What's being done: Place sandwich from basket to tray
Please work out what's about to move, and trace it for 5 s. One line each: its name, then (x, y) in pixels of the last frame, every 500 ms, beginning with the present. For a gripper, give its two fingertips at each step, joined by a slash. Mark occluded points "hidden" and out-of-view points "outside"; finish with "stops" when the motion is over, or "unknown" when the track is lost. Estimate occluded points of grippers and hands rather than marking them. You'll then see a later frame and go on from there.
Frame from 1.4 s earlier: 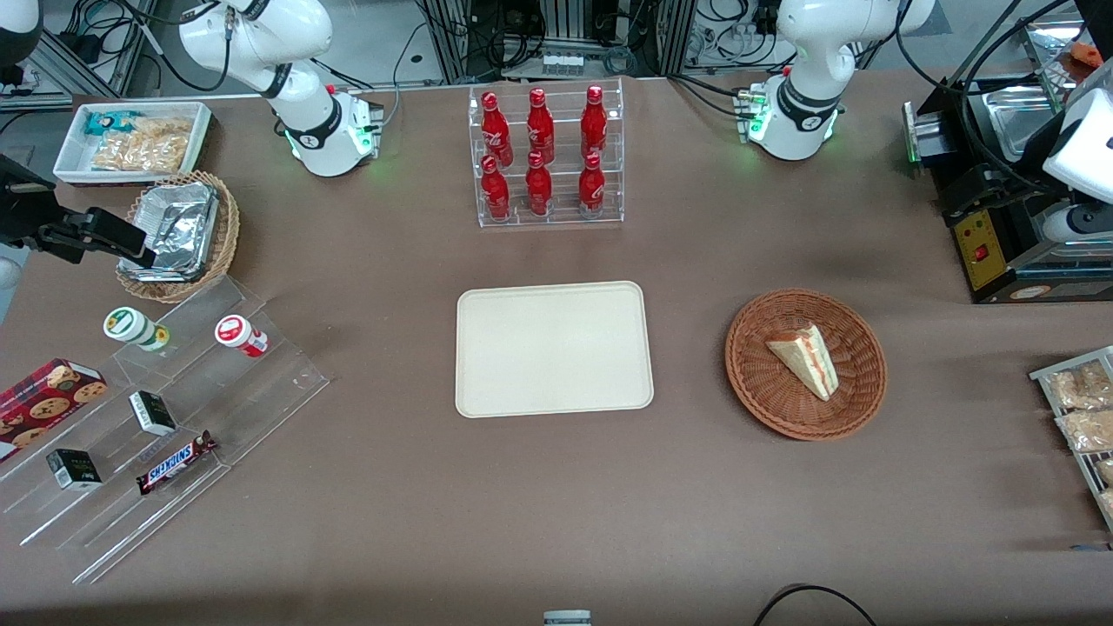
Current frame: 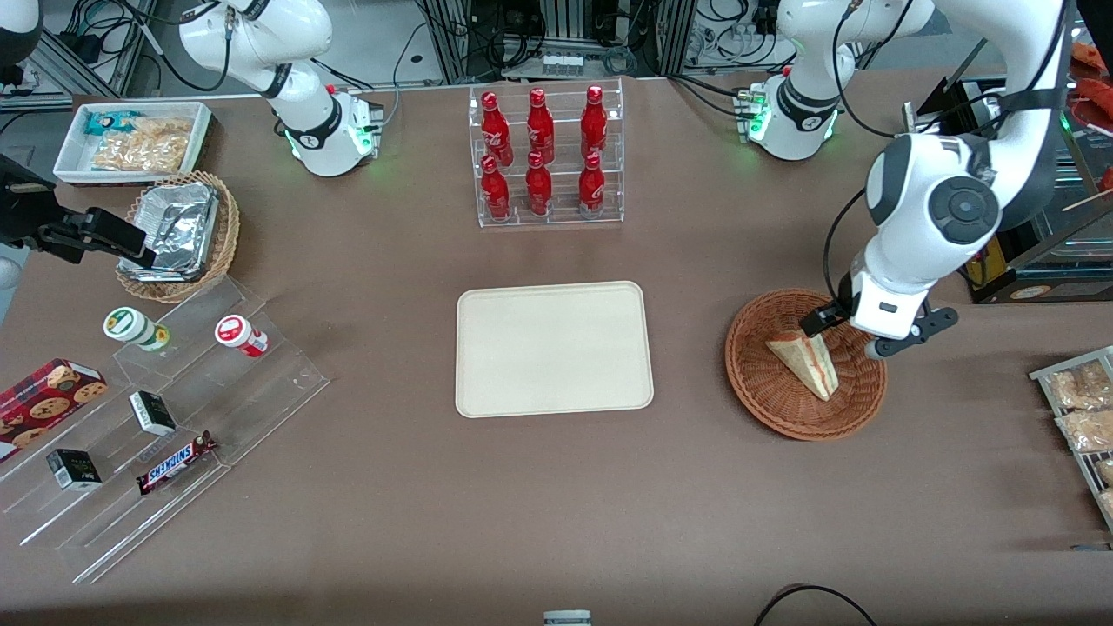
triangular sandwich: (807, 360) (807, 361) (807, 363) (807, 365) (814, 359) (751, 351) (620, 351) (558, 358) stops
gripper: (811, 333)/(856, 310) (801, 343)/(840, 317) (789, 350)/(826, 325) (786, 353)/(813, 334) (809, 350)/(820, 343) (744, 317)/(753, 313) (609, 311)/(617, 309) (553, 326)/(560, 326) (544, 335)/(559, 335) (534, 333)/(581, 328) (656, 321)/(711, 295)

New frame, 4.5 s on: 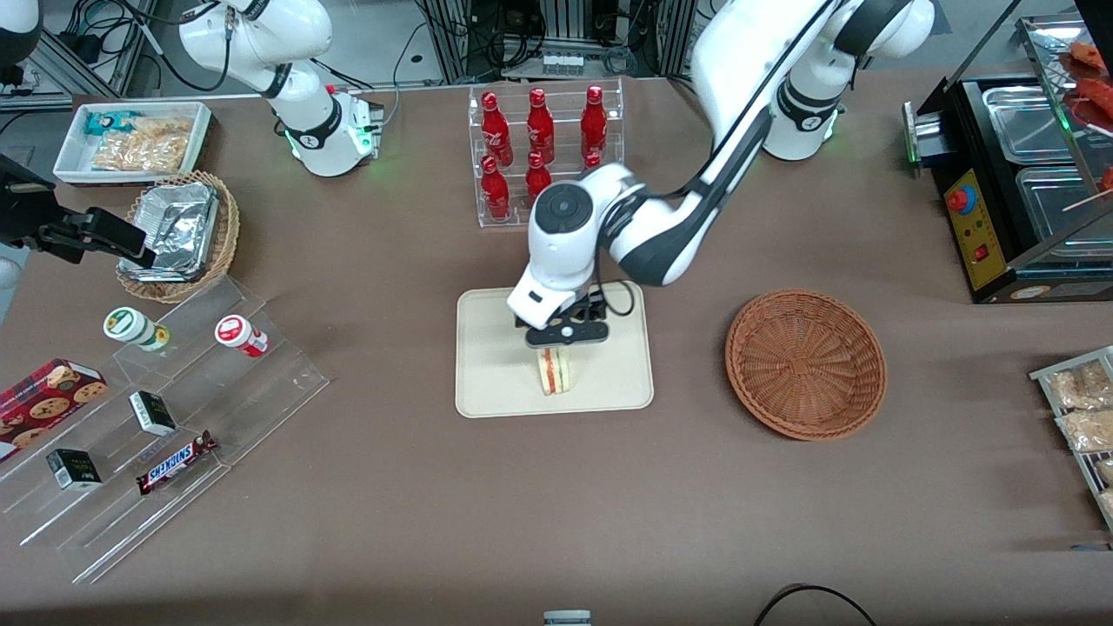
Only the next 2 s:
gripper: (534, 332)/(582, 328) (659, 321)/(714, 295) (822, 288)/(881, 259) (902, 220)/(971, 202) (929, 198)/(998, 185)

